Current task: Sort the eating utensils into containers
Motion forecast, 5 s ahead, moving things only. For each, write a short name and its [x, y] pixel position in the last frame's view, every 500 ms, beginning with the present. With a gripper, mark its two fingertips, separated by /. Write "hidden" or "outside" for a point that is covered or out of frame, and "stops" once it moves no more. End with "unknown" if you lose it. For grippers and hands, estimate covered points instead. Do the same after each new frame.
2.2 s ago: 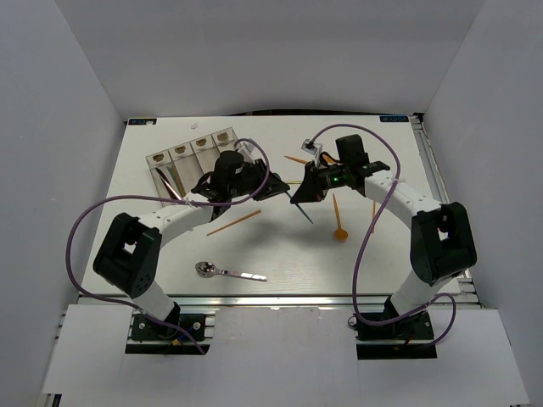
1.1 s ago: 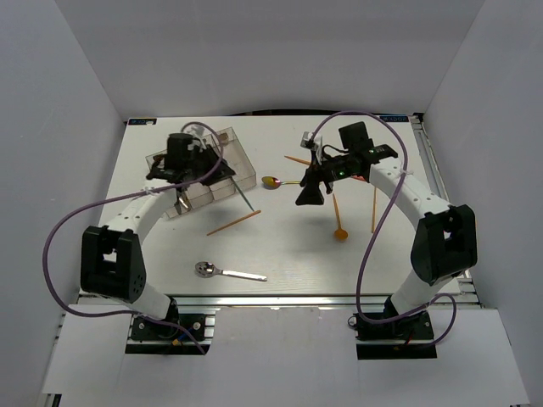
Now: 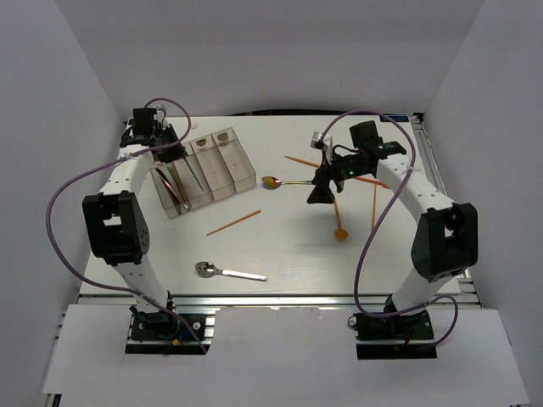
robot's left gripper: [183, 156]/[187, 154] [181, 164]/[189, 161] [175, 166]/[189, 161] [179, 184]/[196, 179] [195, 194]/[216, 190] [214, 202]/[237, 203] [228, 208]/[250, 219] [233, 206]/[252, 220] [235, 208]/[252, 221] stops
robot's right gripper: [307, 201]/[312, 183] [308, 200]/[314, 183] [315, 199]/[320, 179] [320, 201]/[322, 178] [320, 196]/[323, 173] [319, 178]/[324, 153] [318, 181]/[322, 156] [319, 187]/[322, 162] [320, 189]/[323, 165] [320, 193]/[324, 170] [321, 193]/[324, 170]

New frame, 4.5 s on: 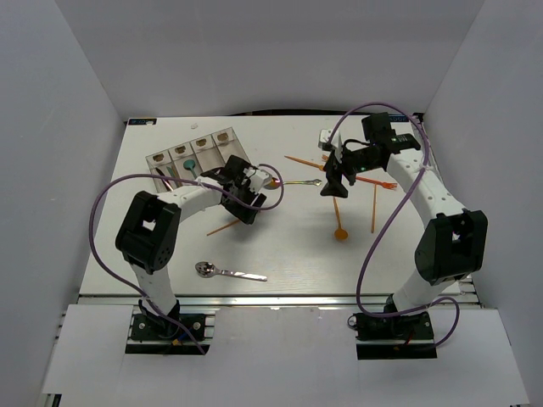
iridescent metal spoon: [289, 182] [289, 182] [289, 182] [289, 182] [289, 182] [289, 182] [289, 182] [289, 182] [289, 183] [290, 192] [292, 193]
robot's left gripper: [239, 211]/[253, 222] [239, 209]/[252, 219] [238, 192]/[257, 203] [228, 182]/[254, 188] [231, 196]/[254, 190] [215, 190]/[236, 176] [206, 189]/[227, 173] [207, 193]/[227, 177] [206, 197]/[226, 180] [203, 197]/[223, 180] [201, 199]/[220, 181]
robot's right gripper: [320, 193]/[324, 170] [321, 193]/[324, 170] [335, 188]/[342, 167] [348, 187]/[357, 170] [330, 188]/[339, 170] [301, 187]/[308, 168] [295, 187]/[300, 168] [295, 187]/[297, 174] [295, 184]/[295, 184] [295, 191]/[295, 191] [293, 191]/[293, 191]

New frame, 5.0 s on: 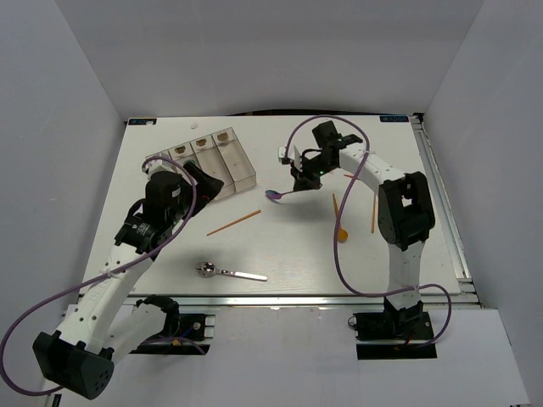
iridescent metal spoon: [292, 192] [290, 213] [289, 220] [289, 220] [289, 220] [279, 214] [232, 193] [199, 179] [190, 164] [191, 176] [192, 180]
robot's left gripper: [201, 199]/[220, 181] [200, 199]/[219, 182] [200, 201]/[219, 184] [199, 206]/[218, 188] [199, 207]/[217, 188] [198, 210]/[215, 192] [194, 208]/[211, 189] [178, 203]/[196, 184] [170, 210]/[188, 191] [192, 234]/[205, 214] [219, 286]/[232, 264]
robot's right gripper: [294, 190]/[294, 190] [295, 210]/[295, 210] [294, 218]/[294, 211] [285, 228]/[286, 217] [285, 218]/[285, 218] [283, 218]/[283, 218] [230, 185]/[230, 185] [184, 165]/[184, 165] [185, 156]/[185, 156] [185, 167]/[199, 154] [277, 154]/[289, 134]

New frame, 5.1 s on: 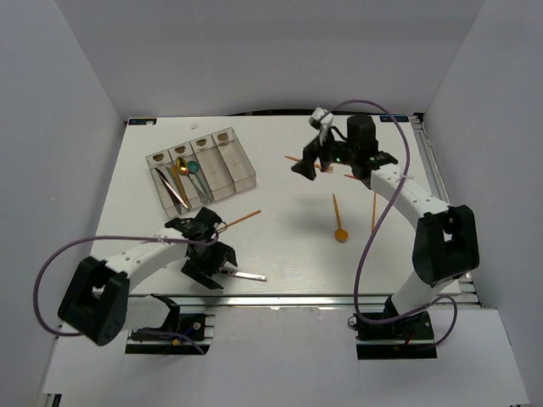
silver spoon: [229, 272] [232, 263] [225, 234] [192, 169] [187, 174] [187, 178] stops
orange plastic spoon: [339, 220] [339, 220] [339, 220] [339, 220] [339, 220] [339, 220] [339, 219] [342, 216] [312, 214] [282, 211] [262, 205]
robot's left gripper: [221, 287]/[234, 266] [233, 270]/[235, 268] [232, 224]/[234, 222] [182, 155]/[184, 154] [182, 166]/[195, 162] [177, 161]/[200, 153] [178, 188]/[199, 176] [191, 199]/[207, 186] [232, 211]/[241, 197] [255, 197]/[265, 187] [264, 190]/[264, 190]
robot's right gripper: [291, 168]/[303, 149] [309, 187]/[323, 171] [320, 185]/[334, 170] [325, 187]/[339, 169] [329, 194]/[343, 177] [337, 208]/[357, 196] [333, 222]/[348, 213] [342, 215]/[342, 215] [308, 201]/[308, 201] [273, 205]/[273, 205] [265, 211]/[273, 201]

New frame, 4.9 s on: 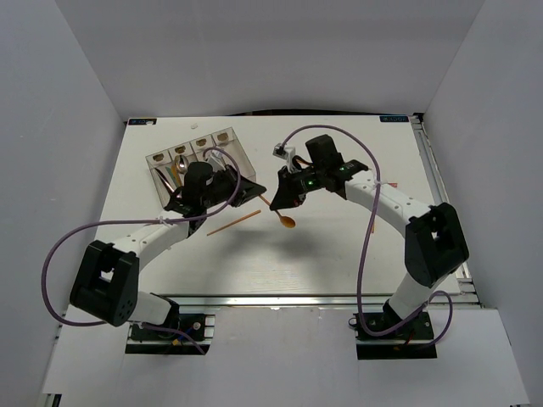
orange plastic spoon: [277, 212] [224, 188] [193, 175] [193, 181] stops
orange chopstick: [374, 208] [374, 208] [374, 208] [374, 208] [374, 208] [374, 208] [374, 208] [376, 208] [357, 216] [319, 209] [251, 174]
robot's left gripper: [265, 189]/[265, 189] [221, 171]/[221, 171] [173, 154]/[173, 154] [170, 161]/[180, 156] [158, 157]/[179, 147] [168, 198]/[187, 185] [175, 208]/[192, 194] [177, 205]/[193, 191] [182, 203]/[197, 191] stops
robot's right gripper: [270, 207]/[271, 206] [273, 210]/[279, 194] [293, 212]/[300, 195] [301, 207]/[309, 190] [335, 187]/[352, 173] [363, 193]/[385, 189] [367, 205]/[382, 204] [375, 204]/[375, 204] [368, 208]/[368, 208] [327, 217]/[327, 217] [249, 169]/[249, 169]

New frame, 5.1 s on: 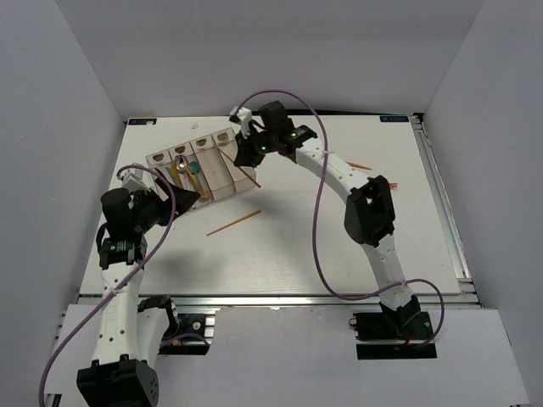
orange chopstick: [238, 167] [210, 147] [210, 157] [218, 168] stops
orange chopstick: [234, 223] [234, 223] [234, 223] [234, 223] [234, 223] [234, 223] [238, 225] [231, 194] [217, 155] [211, 161] [207, 173]
robot's left gripper: [183, 204]/[198, 193] [181, 213]/[197, 203] [180, 219]/[198, 209] [193, 220]/[205, 212] [235, 224]/[252, 227] [233, 217]/[243, 223] [240, 222]/[241, 222] [245, 192]/[245, 192] [218, 149]/[218, 149] [210, 153]/[216, 151] [206, 154]/[221, 149]
robot's right gripper: [235, 163]/[235, 163] [209, 138]/[209, 138] [208, 155]/[212, 152] [221, 161]/[231, 147] [305, 174]/[309, 155] [321, 192]/[325, 174] [323, 194]/[328, 176] [326, 197]/[331, 179] [327, 197]/[333, 178] [330, 200]/[339, 181] [346, 189]/[358, 170]

